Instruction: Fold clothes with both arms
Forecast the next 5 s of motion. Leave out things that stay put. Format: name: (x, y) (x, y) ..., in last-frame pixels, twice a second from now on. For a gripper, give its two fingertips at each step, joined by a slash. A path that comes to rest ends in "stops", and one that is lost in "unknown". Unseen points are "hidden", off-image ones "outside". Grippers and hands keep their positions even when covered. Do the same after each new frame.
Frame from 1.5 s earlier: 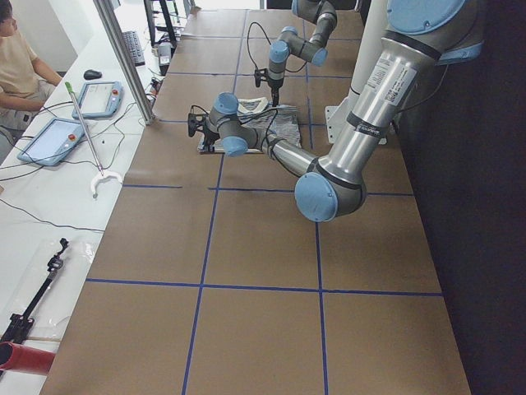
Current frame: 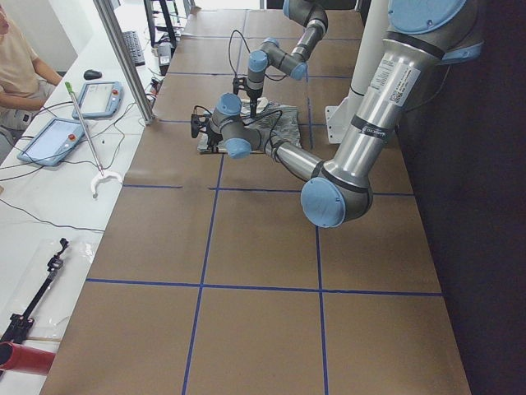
robot's left gripper: (210, 150)/(209, 146) (210, 150)/(209, 146) (210, 149)/(210, 145) (210, 148)/(210, 144) (211, 145)/(211, 141) (212, 142)/(212, 137) stops
robot's right gripper: (253, 118)/(253, 105) (254, 120)/(254, 106) (257, 117)/(257, 104) (256, 105)/(256, 93) (252, 101)/(252, 89) (252, 101)/(254, 89) (270, 102)/(279, 95) (280, 107)/(290, 102) (282, 111)/(293, 105) (282, 115)/(292, 110) (287, 113)/(289, 112)

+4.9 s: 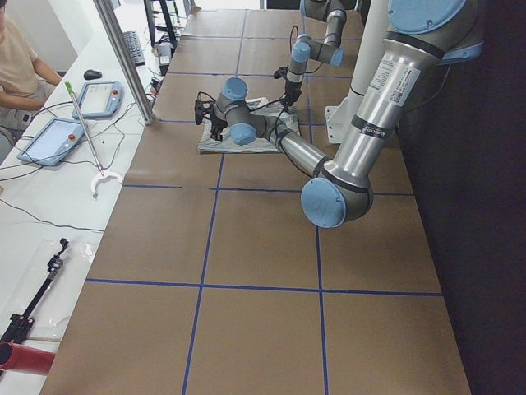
striped shirt: (252, 128) (253, 127) (254, 126) (254, 126) (255, 125) (255, 125) (255, 125) (255, 125) (256, 125) (258, 123) (261, 120)
robot's left gripper: (213, 138)/(213, 134) (216, 136)/(216, 132) (260, 117)/(258, 112) (297, 132)/(294, 126) (302, 144)/(298, 137) (303, 148)/(298, 142) (307, 149)/(303, 143) (308, 149)/(306, 145) (307, 145)/(307, 145) (310, 132)/(310, 131) (306, 118)/(305, 117)
robot's right gripper: (286, 113)/(289, 112) (288, 109)/(289, 108) (290, 104)/(290, 103) (290, 103)/(291, 103) (290, 103)/(291, 103) (290, 103)/(291, 103) (290, 103)/(291, 103) (290, 103)/(291, 103) (290, 102)/(291, 102) (298, 97)/(299, 97) (298, 85)/(299, 84)

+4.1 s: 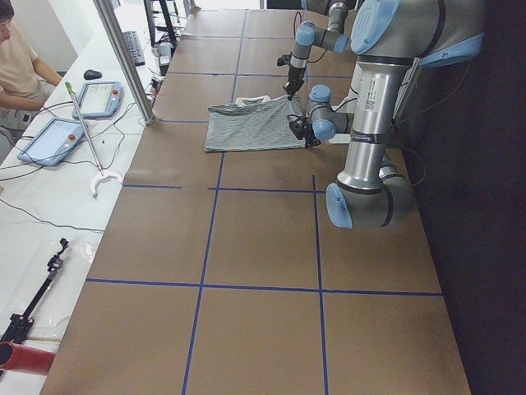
striped shirt: (256, 125) (258, 122) (261, 119) (258, 118) (252, 118) (248, 118) stops
robot's left gripper: (307, 144)/(307, 144) (311, 129)/(311, 129) (301, 116)/(300, 116) (258, 117)/(258, 117) (242, 123)/(242, 123) (219, 134)/(219, 133) (219, 127)/(219, 126) (237, 125)/(237, 125) (242, 128)/(242, 128) (241, 131)/(241, 131) (228, 132)/(228, 132)
robot's right gripper: (290, 102)/(291, 102) (300, 95)/(301, 95) (295, 83)/(295, 83) (260, 81)/(261, 81) (240, 90)/(241, 90) (213, 95)/(219, 95) (204, 86)/(219, 84) (233, 93)/(242, 91) (250, 107)/(250, 107) (246, 112)/(246, 112) (228, 110)/(228, 110)

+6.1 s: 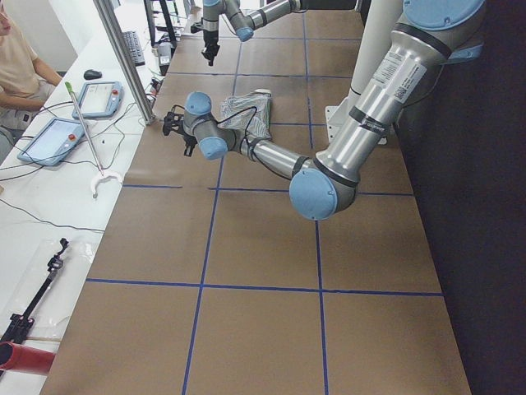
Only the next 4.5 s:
robot's left gripper: (191, 150)/(191, 150) (170, 190)/(170, 190) (179, 233)/(179, 233) (197, 250)/(199, 245) (218, 255)/(222, 240) (233, 262)/(241, 234) stops
robot's right gripper: (211, 71)/(211, 71) (218, 43)/(222, 39) (230, 23)/(232, 17) (236, 17)/(237, 11) (238, 18)/(239, 11) (239, 18)/(240, 11) (247, 17)/(248, 10) (254, 19)/(254, 12) (259, 20)/(260, 13) (261, 21)/(261, 14)

